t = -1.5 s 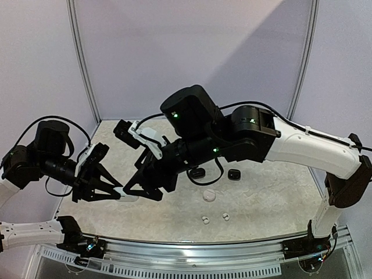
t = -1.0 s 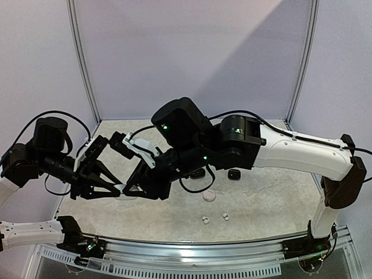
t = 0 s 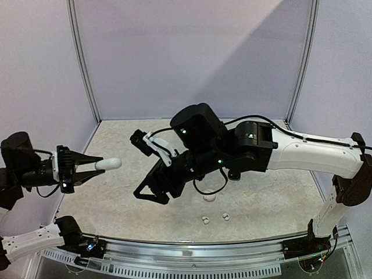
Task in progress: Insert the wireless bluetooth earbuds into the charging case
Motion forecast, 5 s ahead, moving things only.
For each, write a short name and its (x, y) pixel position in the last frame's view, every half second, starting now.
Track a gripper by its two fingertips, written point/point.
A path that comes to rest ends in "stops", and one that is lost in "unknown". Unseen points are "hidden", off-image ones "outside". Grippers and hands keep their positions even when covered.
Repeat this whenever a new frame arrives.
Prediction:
white earbud charging case: (108, 164) (112, 160) (117, 155) (119, 158) (138, 146) (141, 145) (136, 143) (131, 132) (127, 129) (119, 132) (112, 123)
robot's left gripper: (103, 160)/(105, 169) (115, 159)/(117, 162) (111, 157)/(113, 158) (109, 158)/(112, 160) (96, 152)/(104, 174) (114, 133)/(120, 152) (122, 133)/(126, 146) (127, 132)/(128, 142) (120, 124)/(122, 128) (117, 143)/(118, 150) (116, 129)/(113, 132)
robot's right gripper: (136, 194)/(148, 178) (120, 148)/(140, 144) (116, 154)/(125, 155) (114, 158)/(119, 159) (134, 147)/(140, 147) (139, 143)/(145, 146) (132, 142)/(138, 146) (127, 140)/(133, 143) (120, 126)/(130, 133) (138, 105)/(153, 107) (113, 134)/(126, 120)

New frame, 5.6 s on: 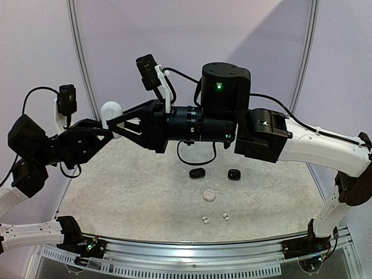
white earbud charging case: (112, 120) (131, 138) (131, 177) (130, 177) (126, 168) (122, 135) (117, 130) (116, 129) (119, 133) stops
robot's left gripper: (116, 127)/(113, 131) (121, 139)/(112, 168) (127, 163)/(120, 184) (125, 172)/(123, 178) (117, 165)/(115, 172) (114, 131)/(112, 134) (109, 124)/(106, 127) (108, 123)/(105, 127) (118, 138)/(111, 150) (114, 144)/(108, 160) (116, 133)/(111, 143)
robot's right gripper: (111, 123)/(115, 120) (127, 142)/(131, 137) (132, 182)/(135, 175) (132, 182)/(134, 174) (140, 184)/(153, 161) (130, 142)/(147, 124) (124, 135)/(132, 127) (115, 131)/(122, 124) (121, 142)/(125, 136) stops

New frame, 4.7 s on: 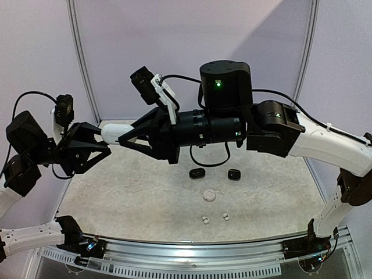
white earbud charging case: (119, 134) (119, 135) (120, 143) (120, 145) (120, 147) (122, 151) (122, 155) (124, 160) (125, 167) (127, 168) (128, 168)
robot's left gripper: (115, 136)/(110, 148) (116, 136)/(113, 142) (117, 143)/(114, 150) (118, 145)/(116, 153) (117, 147)/(115, 155) (118, 153)/(117, 161) (119, 155)/(118, 164) (119, 158)/(118, 167) (120, 167)/(117, 175) (123, 166)/(121, 173) (125, 167)/(122, 174)
robot's right gripper: (121, 141)/(125, 134) (120, 141)/(124, 135) (117, 140)/(127, 126) (119, 146)/(131, 131) (120, 155)/(131, 139) (123, 160)/(134, 145) (126, 160)/(133, 152) (126, 159)/(135, 150) (121, 148)/(140, 130) (123, 174)/(135, 151) (129, 170)/(134, 161)

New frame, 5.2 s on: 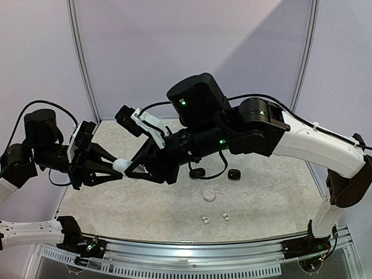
white earbud charging case: (129, 169) (129, 171) (129, 171) (129, 172) (122, 154) (124, 136) (128, 129) (128, 129) (138, 138) (131, 150) (128, 151)
robot's left gripper: (123, 167)/(121, 175) (123, 170)/(121, 178) (124, 170)/(122, 178) (125, 168)/(123, 176) (115, 154)/(116, 162) (124, 139)/(126, 144) (121, 129)/(123, 134) (120, 127)/(123, 132) (119, 148)/(122, 174) (133, 160)/(127, 174) (133, 157)/(130, 162)
robot's right gripper: (129, 171)/(133, 162) (129, 172)/(133, 165) (130, 171)/(134, 164) (130, 168)/(136, 161) (147, 129)/(162, 127) (128, 117)/(143, 125) (124, 117)/(137, 127) (122, 122)/(128, 126) (133, 136)/(139, 134) (122, 153)/(125, 147) (119, 152)/(122, 146)

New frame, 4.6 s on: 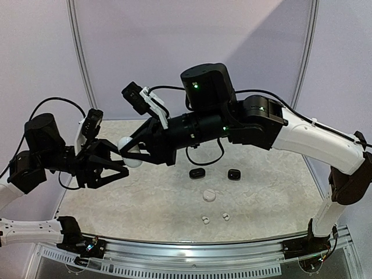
white earbud charging case: (130, 152) (128, 151) (118, 136) (115, 130) (113, 128) (132, 136) (131, 159) (130, 164) (129, 162) (129, 162) (130, 175)
robot's left gripper: (133, 159)/(128, 171) (133, 157)/(130, 162) (125, 142)/(122, 147) (122, 135)/(118, 139) (121, 134)/(117, 139) (121, 148)/(114, 174) (127, 155)/(122, 170) (126, 164)/(124, 168) (125, 161)/(123, 167) (125, 160)/(123, 167) (125, 176)/(123, 184)
robot's right gripper: (121, 153)/(125, 147) (119, 152)/(122, 146) (128, 144)/(140, 132) (117, 126)/(128, 119) (114, 127)/(117, 125) (132, 139)/(136, 135) (128, 164)/(131, 158) (128, 165)/(131, 159) (127, 167)/(136, 151) (130, 173)/(144, 150) (134, 167)/(147, 147)

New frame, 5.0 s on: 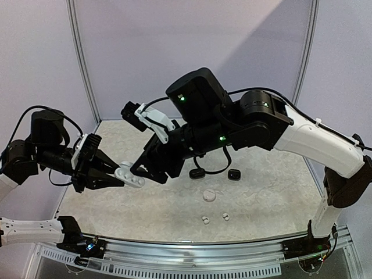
white earbud charging case: (130, 175) (132, 179) (131, 176) (132, 176) (133, 174) (134, 171) (134, 167) (134, 166) (134, 168) stops
robot's left gripper: (125, 174)/(123, 182) (125, 179)/(123, 186) (128, 175)/(126, 181) (129, 174)/(127, 180) (128, 177)/(126, 183) (131, 174)/(130, 179) (133, 169)/(131, 172) (130, 170)/(129, 174) (129, 171)/(127, 175) stops
robot's right gripper: (133, 169)/(146, 149) (137, 158)/(152, 139) (130, 181)/(145, 150) (136, 178)/(152, 151) (139, 168)/(156, 147) (139, 165)/(157, 145) (161, 140)/(175, 134) (237, 199)/(245, 198) (227, 212)/(234, 211) (230, 215)/(235, 214) (226, 215)/(230, 214)

